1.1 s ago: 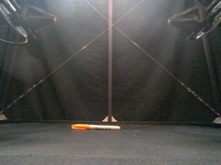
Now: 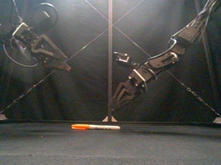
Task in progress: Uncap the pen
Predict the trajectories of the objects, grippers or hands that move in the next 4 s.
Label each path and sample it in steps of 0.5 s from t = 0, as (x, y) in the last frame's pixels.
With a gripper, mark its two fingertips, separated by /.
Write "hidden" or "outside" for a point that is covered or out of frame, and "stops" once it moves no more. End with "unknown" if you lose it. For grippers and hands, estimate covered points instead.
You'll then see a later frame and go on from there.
orange pen cap: (80, 127) (77, 113) (73, 99) (70, 84) (71, 83) (67, 80) (58, 78) stops
gray marker pen body: (99, 127) (95, 114) (92, 100) (89, 86) (90, 84) (97, 81) (109, 77) stops
left gripper: (66, 59)/(70, 69) (69, 65)/(69, 73) (72, 72)/(68, 77) (75, 78)/(68, 81) (74, 82)/(71, 82) (69, 82)/(67, 80) (60, 79)/(59, 78) stops
right gripper: (108, 107)/(113, 110) (105, 101)/(109, 102) (102, 94)/(105, 94) (99, 88)/(100, 86) (100, 85)/(101, 84) (107, 82)/(108, 80) (119, 79)/(120, 77) stops

